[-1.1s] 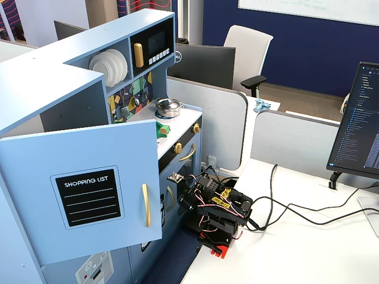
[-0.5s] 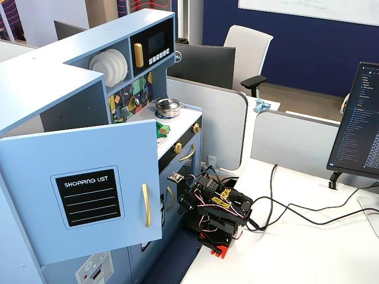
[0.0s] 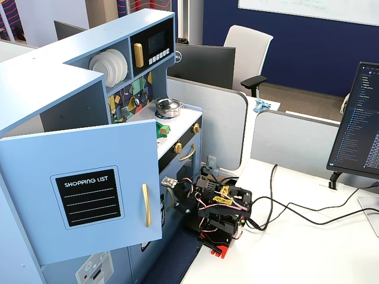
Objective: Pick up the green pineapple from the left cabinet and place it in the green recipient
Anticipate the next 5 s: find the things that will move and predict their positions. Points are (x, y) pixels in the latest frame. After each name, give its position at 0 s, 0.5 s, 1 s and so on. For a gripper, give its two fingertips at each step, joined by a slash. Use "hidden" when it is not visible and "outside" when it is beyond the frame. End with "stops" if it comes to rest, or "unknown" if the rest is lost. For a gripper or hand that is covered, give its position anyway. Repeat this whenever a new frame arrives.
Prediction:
black robot gripper: (169, 211)/(171, 205) (156, 208)/(155, 199) (142, 205)/(140, 193) (128, 204)/(127, 191) (117, 199)/(117, 187) (111, 196)/(111, 188) (114, 192)/(114, 186) (130, 177)/(131, 170) (135, 154)/(137, 148) (139, 131)/(143, 126) (133, 119)/(138, 114)

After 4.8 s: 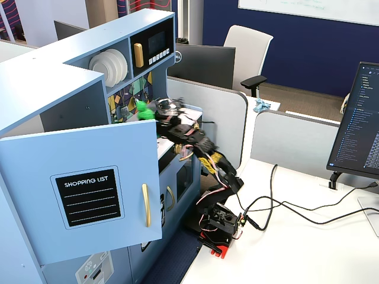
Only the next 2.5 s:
green toy pineapple: (145, 112) (123, 116) hidden hidden hidden hidden
black robot gripper: (142, 117)/(147, 112) (120, 121)/(125, 116) (116, 127)/(125, 120) (138, 148)/(144, 141) (164, 188)/(168, 183) (175, 206)/(178, 202)

